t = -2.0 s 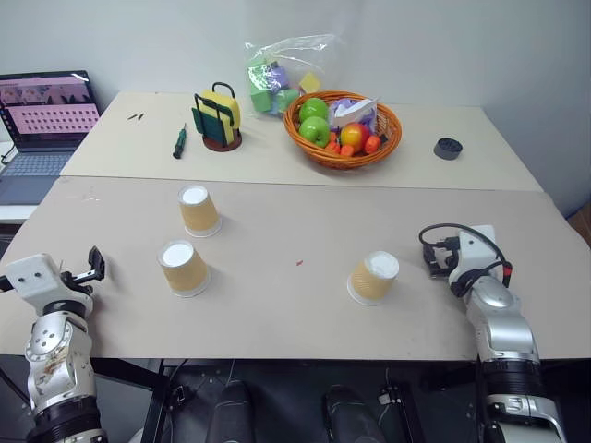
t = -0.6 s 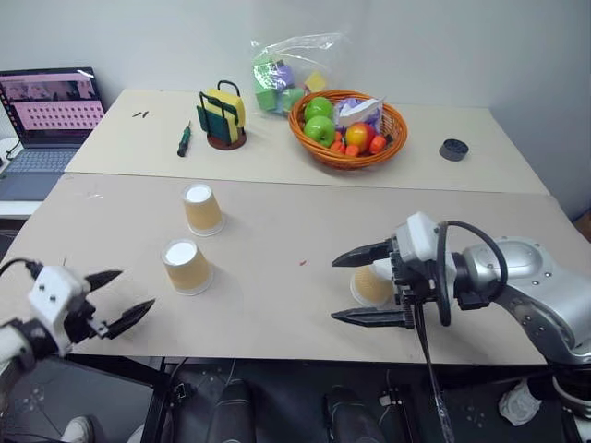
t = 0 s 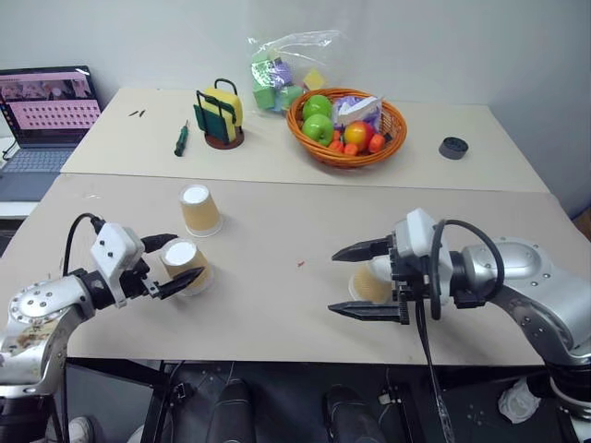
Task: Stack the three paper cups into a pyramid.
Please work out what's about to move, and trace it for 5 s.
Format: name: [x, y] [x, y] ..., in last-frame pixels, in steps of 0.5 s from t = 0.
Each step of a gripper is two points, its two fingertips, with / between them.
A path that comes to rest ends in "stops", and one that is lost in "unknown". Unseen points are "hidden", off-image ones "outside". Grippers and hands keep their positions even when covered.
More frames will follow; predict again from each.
tan paper cup: [187, 268] [189, 262] [298, 242] [304, 249] [309, 256] [312, 256] [314, 256] [316, 256] stops
tan paper cup: [201, 210] [201, 210] [201, 210] [201, 210] [201, 210] [206, 209] [211, 208] [214, 207] [218, 209] [243, 219] [269, 254]
left gripper: [205, 268]/[178, 236] [205, 255]/[183, 233] [314, 240]/[297, 210] [288, 215]/[261, 189] [242, 209]/[202, 199] [239, 202]/[200, 195] [235, 195]/[197, 191] [233, 189]/[195, 187] [231, 187]/[199, 186] [260, 205]/[238, 190] [291, 254]/[276, 226]
right gripper: [327, 307]/[331, 258] [329, 301]/[334, 253] [326, 286]/[335, 242] [325, 286]/[336, 242] [324, 287]/[335, 245] [323, 287]/[334, 244] [323, 286]/[333, 243] [322, 286]/[332, 243] [322, 285]/[333, 243] [324, 283]/[336, 242] [328, 278]/[342, 238]

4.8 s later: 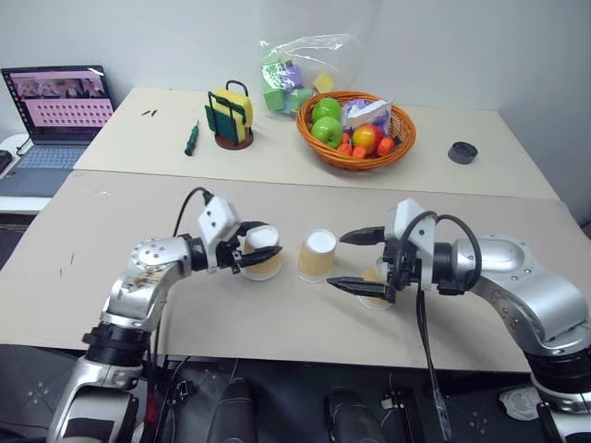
tan paper cup: [262, 253] [280, 256] stops
tan paper cup: [379, 282] [379, 282] [379, 282] [368, 282] [356, 282] [356, 276] [366, 268] [359, 211] [319, 204] [296, 225] [294, 226]
left gripper: [283, 247]/[268, 224] [304, 263]/[289, 228] [280, 244]/[266, 205] [270, 237]/[258, 196] [268, 235]/[256, 193] [268, 234]/[255, 191] [267, 234]/[253, 192] [269, 236]/[255, 194] stops
right gripper: [326, 281]/[339, 240] [331, 275]/[346, 235] [364, 267]/[380, 229] [369, 280]/[382, 242] [363, 293]/[373, 255] [360, 282]/[371, 248] [371, 270]/[382, 244] [373, 214]/[384, 179] [331, 206]/[337, 170] [303, 225]/[304, 195] [314, 224]/[309, 182]

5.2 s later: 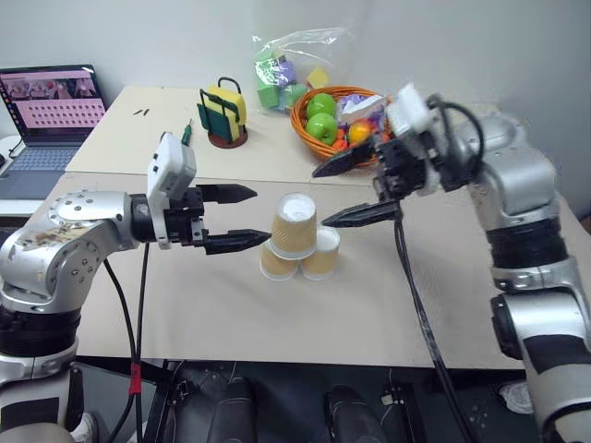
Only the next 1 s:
left gripper: [272, 235]/[258, 194] [215, 211]/[191, 184] [128, 209]/[65, 207]
right gripper: [320, 223]/[312, 175] [355, 186]/[366, 149] [414, 227]/[405, 209]

